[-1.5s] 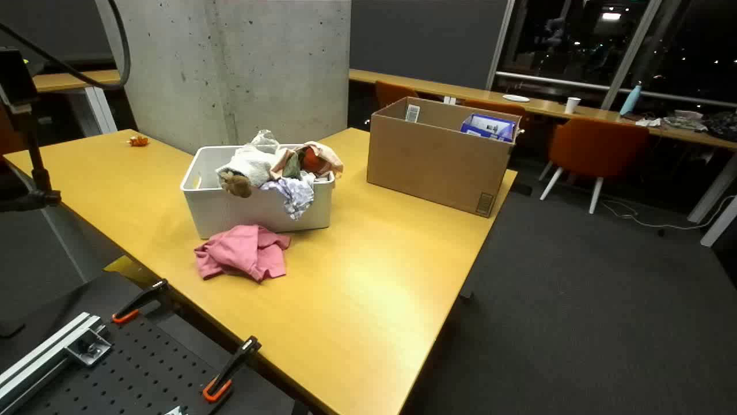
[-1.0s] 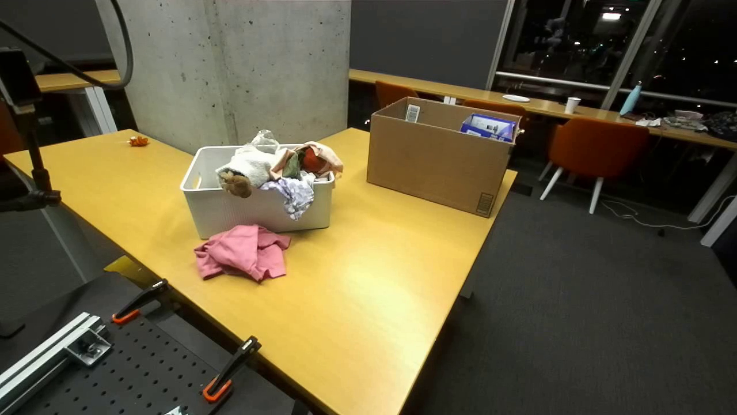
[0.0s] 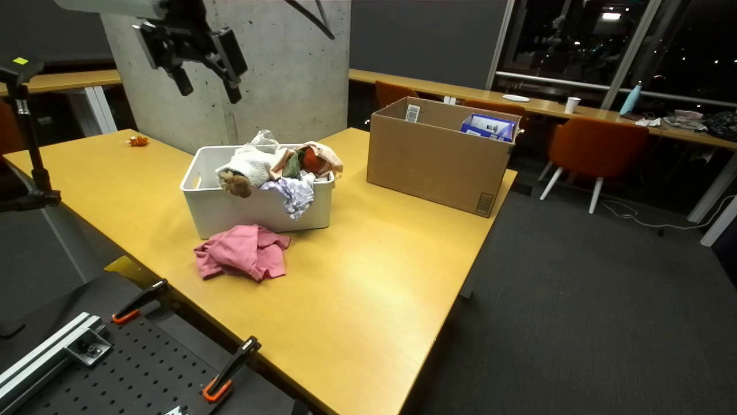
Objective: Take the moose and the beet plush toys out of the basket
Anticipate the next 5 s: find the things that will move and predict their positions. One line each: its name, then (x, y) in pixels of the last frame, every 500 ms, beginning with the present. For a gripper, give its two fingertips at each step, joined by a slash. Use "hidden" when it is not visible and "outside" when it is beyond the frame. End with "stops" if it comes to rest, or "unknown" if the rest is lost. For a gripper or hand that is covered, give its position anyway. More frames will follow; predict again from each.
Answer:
brown moose plush toy: (245, 175) (245, 175) (245, 175) (245, 175) (245, 175) (243, 170) (230, 151) (205, 149) (207, 181) (244, 219) (307, 226)
white towel: (250, 165) (250, 165) (250, 165) (250, 165) (250, 166) (249, 163) (241, 151) (232, 156) (250, 192) (291, 229) (332, 225)
gripper: (236, 101)/(191, 95) (256, 157)/(219, 151) (264, 168)/(228, 165) (271, 161)/(237, 160) (269, 164)/(244, 164) (258, 162)/(251, 162) (239, 125)/(235, 124) (218, 104)/(214, 104) (225, 144)/(221, 142) (277, 165)/(272, 163) (325, 177)/(320, 176)

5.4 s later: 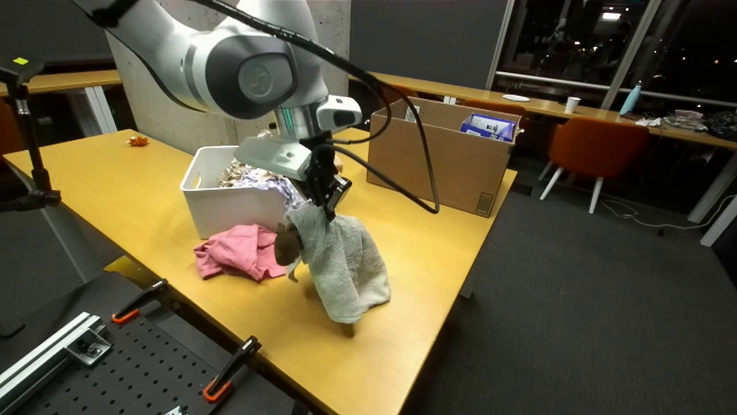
brown moose plush toy: (316, 269) (297, 270) (283, 274) (282, 281) (281, 285) (281, 285) (281, 285) (281, 285) (281, 285) (281, 287) (283, 291)
white towel: (340, 263) (326, 272) (318, 278) (319, 280) (319, 281) (319, 281) (319, 281) (319, 281) (319, 281) (321, 282) (311, 275)
gripper: (330, 219)/(326, 218) (305, 235)/(302, 234) (288, 249)/(284, 248) (289, 242)/(269, 234) (287, 243)/(257, 230) (275, 251)/(246, 237) (273, 257)/(245, 242) (267, 260)/(255, 253) (261, 260)/(261, 259) (273, 248)/(273, 248) (288, 209)/(287, 209)

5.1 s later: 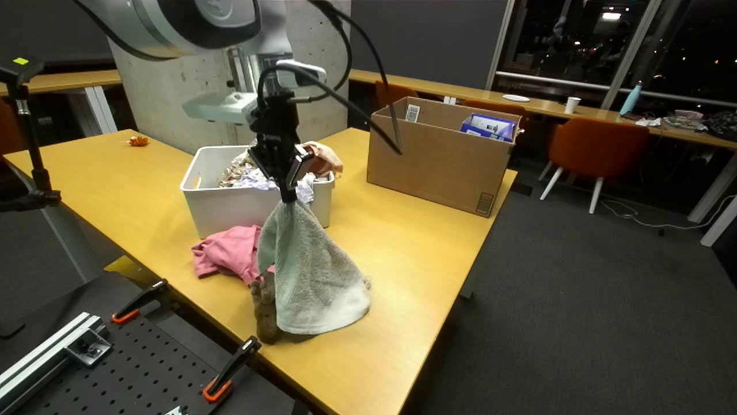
white towel: (310, 274) (295, 230) (281, 185) (269, 153) (264, 170) (266, 183) stops
gripper: (291, 203)/(290, 202) (317, 143)/(316, 143) (311, 94)/(310, 94) (237, 76)/(236, 76) (230, 113)/(229, 113) (258, 115)/(239, 113) (326, 112)/(290, 106) (345, 136)/(313, 128) (338, 151)/(308, 143) (324, 153)/(298, 147) (318, 151)/(308, 149)

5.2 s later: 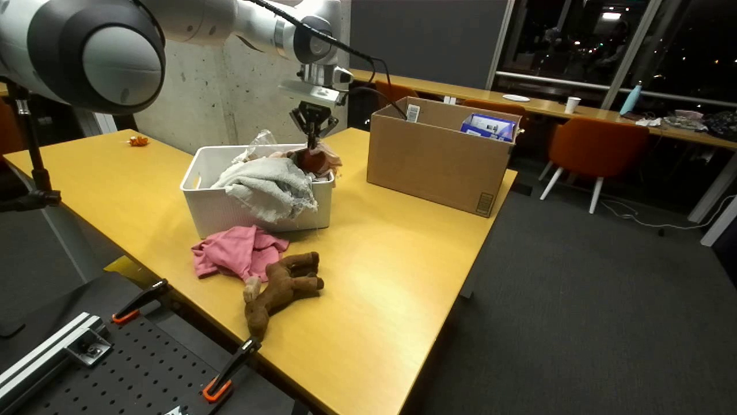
peach printed shirt: (311, 158) (310, 154) (310, 162) (312, 188) (314, 215) (314, 224) stops
gripper: (314, 149)/(311, 148) (318, 144)/(316, 143) (328, 129)/(326, 129) (318, 133)/(315, 132) (311, 189)/(301, 184) (331, 187)/(301, 173) (343, 154)/(307, 144) (328, 157)/(296, 150) (318, 169)/(293, 164) (311, 172)/(304, 171) (319, 176)/(318, 175)

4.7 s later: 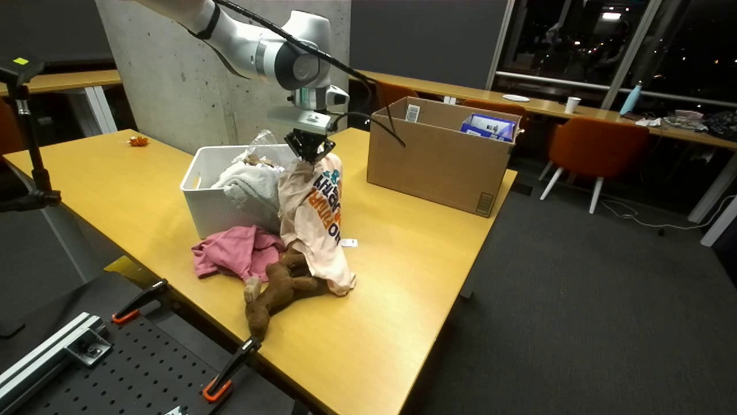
brown moose plush toy: (282, 289) (282, 289) (282, 290) (278, 298) (273, 305) stops
peach printed shirt: (314, 220) (319, 229) (325, 256) (331, 271) (354, 267) (388, 210) (365, 176) (312, 154) (276, 145) (282, 168) (287, 186)
gripper: (311, 172)/(310, 172) (329, 192)/(328, 191) (327, 250)/(325, 249) (331, 266)/(330, 265) (362, 197)/(360, 196) (402, 109)/(400, 108) (375, 33)/(373, 33) (281, 37)/(279, 36) (267, 70)/(265, 70) (281, 133)/(279, 133) (290, 147)/(272, 144)

